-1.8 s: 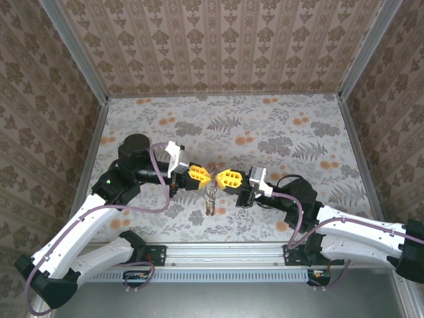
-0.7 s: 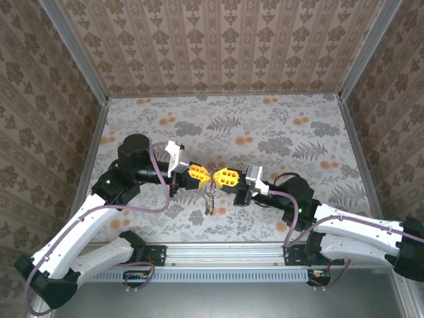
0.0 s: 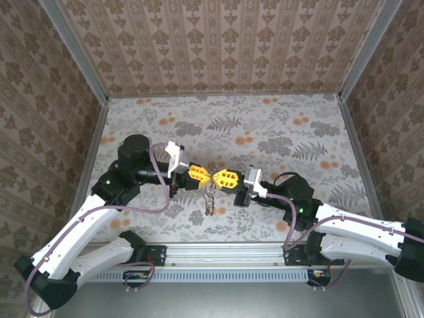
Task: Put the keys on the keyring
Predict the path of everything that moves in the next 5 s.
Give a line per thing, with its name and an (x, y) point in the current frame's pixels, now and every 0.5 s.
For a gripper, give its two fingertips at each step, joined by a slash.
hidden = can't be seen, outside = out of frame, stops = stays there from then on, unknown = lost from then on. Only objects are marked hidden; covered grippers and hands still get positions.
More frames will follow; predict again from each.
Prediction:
metal key holder with rings: (211, 191) (211, 192) (211, 191) (211, 190) (213, 192) (214, 194) (214, 195) (215, 195) (218, 195) stops
key with red tag: (213, 184) (213, 185) (213, 185) (213, 184) (214, 186) (215, 188) (215, 189) (216, 189) (219, 188) (222, 189) (222, 190)
robot's left gripper: (210, 178)/(210, 179) (210, 179)/(210, 179) (210, 179)/(210, 179) (210, 178)/(210, 178) (209, 177)/(209, 177) (212, 185)/(212, 186) (213, 186)/(213, 187) (213, 185)/(213, 186) (208, 177)/(210, 183) (217, 183)/(217, 184) (219, 184)/(219, 184)
robot's right gripper: (213, 177)/(214, 177) (213, 179)/(214, 178) (214, 179)/(214, 178) (215, 181)/(216, 177) (221, 185)/(225, 176) (217, 185)/(220, 176) (216, 188)/(218, 179) (215, 184)/(216, 184) (220, 181)/(220, 180) (220, 183)/(220, 182) (222, 184)/(222, 182)

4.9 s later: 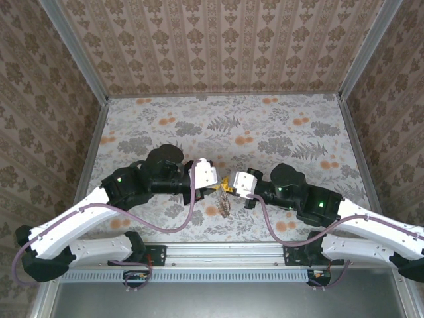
robot's right gripper: (222, 183)/(222, 183) (220, 187)/(221, 181) (220, 184)/(220, 183) (225, 190)/(229, 177) (219, 187)/(221, 177) (216, 186)/(218, 181) (219, 181)/(219, 180) stops

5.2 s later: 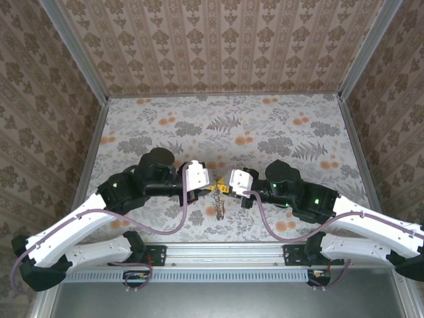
metal key holder with rings: (218, 197) (214, 197) (210, 198) (211, 197) (207, 195) (217, 195) (214, 198) (216, 192) (219, 185) (219, 187) (213, 189)
robot's left gripper: (215, 184)/(215, 185) (212, 185)/(212, 185) (210, 185)/(210, 186) (209, 185)/(209, 185) (210, 182)/(210, 182) (211, 183)/(211, 184) (211, 187)/(211, 187) (210, 186)/(210, 186) (208, 176)/(210, 184) (214, 174)/(216, 182) (209, 175)/(211, 184)
robot's right gripper: (218, 185)/(219, 183) (216, 189)/(218, 182) (217, 190)/(219, 182) (216, 193)/(217, 186) (212, 188)/(212, 188) (220, 188)/(221, 182) (215, 187)/(216, 181) (213, 186)/(213, 185) (218, 176)/(218, 175) stops

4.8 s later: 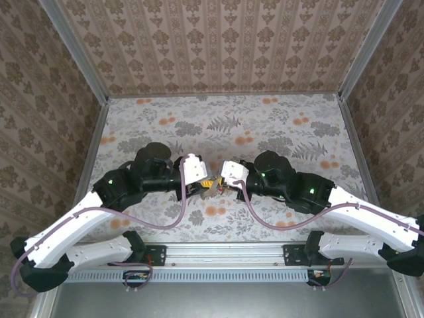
metal key holder with rings: (212, 187) (215, 192) (219, 196) (217, 196) (214, 196) stops
robot's left gripper: (210, 173)/(212, 182) (211, 176)/(213, 185) (214, 180)/(214, 181) (214, 180)/(215, 182) (214, 182)/(214, 182) (212, 183)/(212, 184) (213, 183)/(213, 184) (214, 184)/(214, 185) (215, 179)/(216, 185) stops
robot's right gripper: (219, 178)/(219, 178) (218, 180)/(218, 180) (218, 181)/(218, 180) (218, 182)/(218, 181) (216, 183)/(217, 179) (214, 184)/(215, 178) (214, 187)/(215, 182) (214, 187)/(215, 186) (215, 183)/(215, 182) (216, 184)/(216, 183) (216, 186)/(216, 186)

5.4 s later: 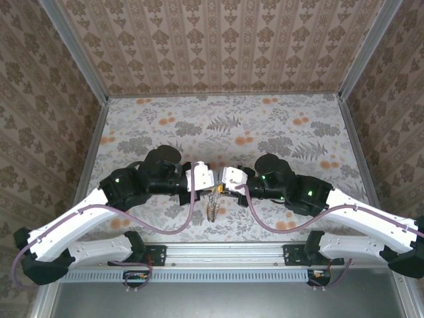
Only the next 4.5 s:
robot's left gripper: (214, 185)/(215, 186) (213, 187)/(213, 188) (214, 188)/(214, 189) (214, 187)/(214, 188) (210, 177)/(211, 184) (215, 178)/(217, 187) (216, 184)/(216, 185) stops

